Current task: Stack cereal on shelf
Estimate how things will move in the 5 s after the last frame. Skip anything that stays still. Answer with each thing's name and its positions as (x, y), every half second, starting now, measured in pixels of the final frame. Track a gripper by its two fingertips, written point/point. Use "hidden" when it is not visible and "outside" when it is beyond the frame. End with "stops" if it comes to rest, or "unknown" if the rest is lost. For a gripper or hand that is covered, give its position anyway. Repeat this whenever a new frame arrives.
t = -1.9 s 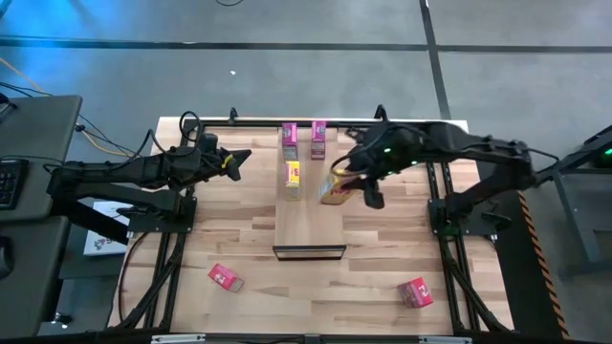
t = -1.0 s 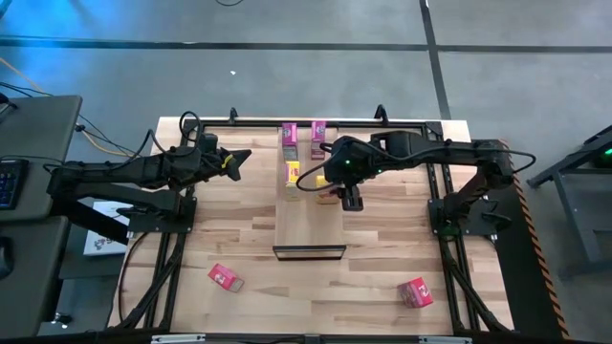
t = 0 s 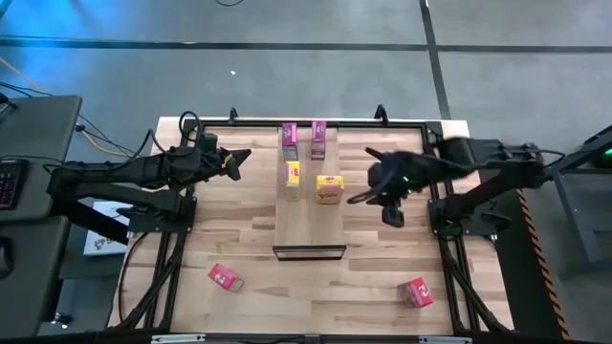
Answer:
robot's left gripper: (251, 151)/(251, 151) (251, 150)/(251, 150) (251, 150)/(251, 150) (250, 149)/(250, 149) (250, 149)/(250, 149) (250, 149)/(250, 149) (252, 159)/(252, 159) (247, 169)/(247, 175) (250, 186)/(243, 204) (230, 255)/(215, 272) (229, 278)/(217, 295)
robot's right gripper: (367, 202)/(367, 196) (342, 212)/(342, 212) (341, 195)/(341, 195) (341, 182)/(341, 182) (340, 174)/(340, 174) (333, 176)/(333, 176) (353, 166)/(353, 166) (358, 160)/(358, 160) (359, 160)/(359, 160) (361, 163)/(361, 163) (363, 167)/(363, 167)

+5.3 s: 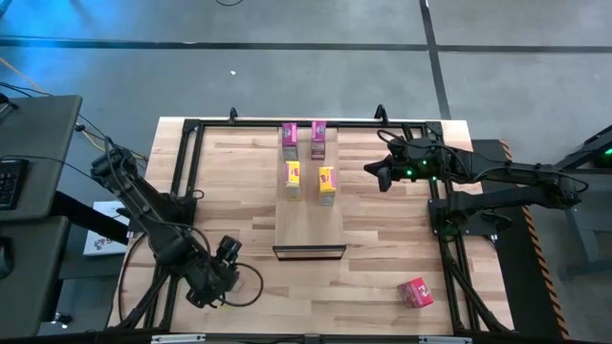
pink-red cereal box: (226, 278) (226, 278) (226, 278) (222, 280) (229, 268) (284, 220) (291, 224) stops
robot's left gripper: (236, 269)/(225, 287) (233, 267)/(222, 284) (228, 268)/(218, 285) (227, 272)/(221, 282) (223, 257)/(217, 269) (276, 208)/(272, 221) (292, 220)/(286, 231) (296, 217)/(289, 230) (296, 213)/(287, 230) (275, 198)/(272, 217) (276, 230)/(276, 231)

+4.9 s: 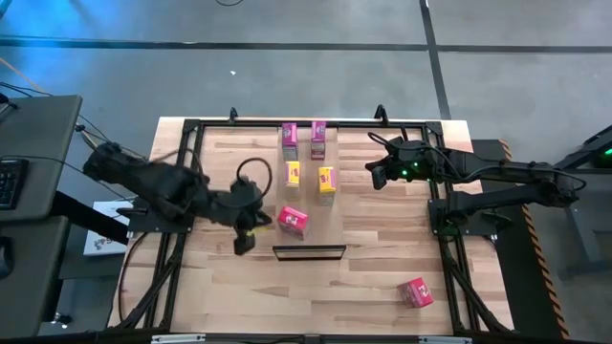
robot's left gripper: (271, 220)/(271, 221) (280, 239)/(280, 239) (285, 223)/(285, 223) (287, 210)/(287, 210) (269, 196)/(269, 196) (261, 184)/(261, 184) (237, 162)/(237, 162) stops
robot's right gripper: (365, 166)/(365, 166) (365, 166)/(365, 166) (365, 166)/(365, 166) (365, 166)/(365, 166) (362, 153)/(362, 153) (367, 147)/(369, 141) (377, 201)/(386, 188) (404, 264)/(424, 253) (407, 286)/(429, 280) (411, 290)/(432, 285) (415, 294)/(425, 291)

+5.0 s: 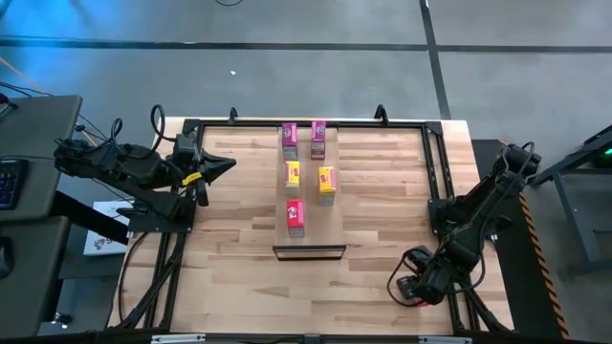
pink-red cereal box: (415, 292) (393, 296) (354, 218) (346, 220) (341, 220) (337, 220) (332, 219) (327, 219) stops
robot's right gripper: (415, 294)/(425, 291) (402, 296)/(405, 295) (362, 221)/(364, 218) (350, 220)/(355, 216) (346, 222)/(351, 218) (343, 221)/(348, 217) (336, 224)/(348, 216) (332, 232)/(344, 225) (364, 216)/(367, 214) (352, 212)/(352, 212) (337, 210)/(337, 210)

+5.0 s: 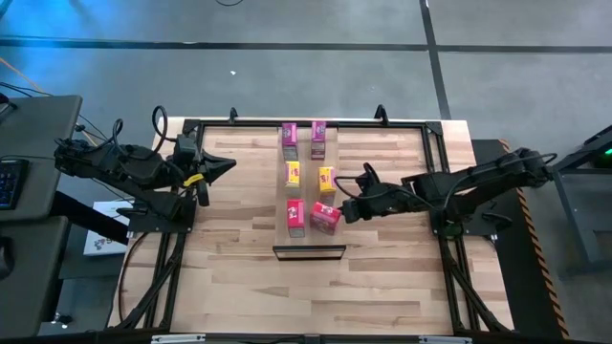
robot's left gripper: (236, 162)/(236, 162) (237, 162)/(237, 162) (237, 162)/(237, 162) (237, 162)/(237, 162) (236, 161)/(236, 161) (236, 162)/(236, 162) (236, 162)/(236, 162) (236, 162)/(236, 162) (226, 163)/(226, 163) (213, 172)/(213, 172) (217, 194)/(217, 194)
robot's right gripper: (337, 210)/(337, 210) (338, 219)/(338, 219) (332, 233)/(332, 233) (327, 242)/(327, 242) (323, 237)/(323, 237) (322, 234)/(322, 234) (322, 233)/(322, 233) (322, 241)/(322, 241) (343, 213)/(343, 213) (346, 204)/(346, 204) (346, 205)/(346, 205)

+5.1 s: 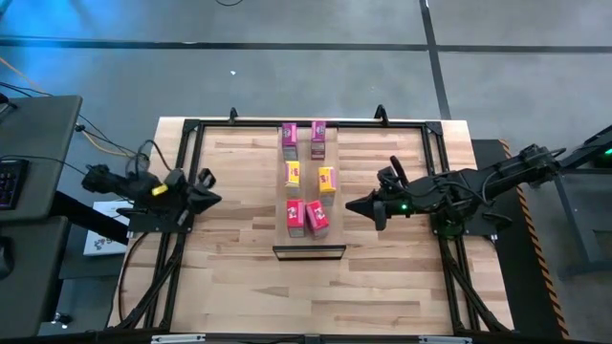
robot's left gripper: (219, 199)/(219, 199) (231, 194)/(231, 194) (236, 193)/(236, 193) (236, 194)/(236, 194) (237, 194)/(237, 194) (239, 197)/(239, 197) stops
robot's right gripper: (347, 205)/(347, 205) (349, 210)/(349, 210) (363, 218)/(363, 218) (387, 210)/(387, 210) stops

